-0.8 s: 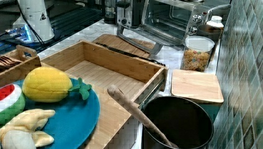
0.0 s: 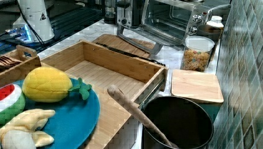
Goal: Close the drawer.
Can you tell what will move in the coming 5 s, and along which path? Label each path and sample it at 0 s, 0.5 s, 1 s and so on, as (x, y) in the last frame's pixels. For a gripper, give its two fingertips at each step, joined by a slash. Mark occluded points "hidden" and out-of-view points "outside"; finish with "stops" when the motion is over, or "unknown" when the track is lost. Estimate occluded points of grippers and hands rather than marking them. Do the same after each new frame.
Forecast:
wooden drawer with black handle: (104, 76) (104, 76) (104, 76) (103, 76) (102, 77) (102, 77) (93, 83) (83, 89) (77, 94) (72, 98) (67, 102)
black robot gripper: outside (150, 25)/(153, 26) (143, 40)/(145, 41) (137, 48)/(140, 49) (133, 52)/(135, 52) (128, 55)/(131, 55) (118, 60)/(120, 60) (105, 65)/(108, 66) (96, 68)/(100, 69) (88, 70)/(92, 71) (80, 73)/(84, 74)

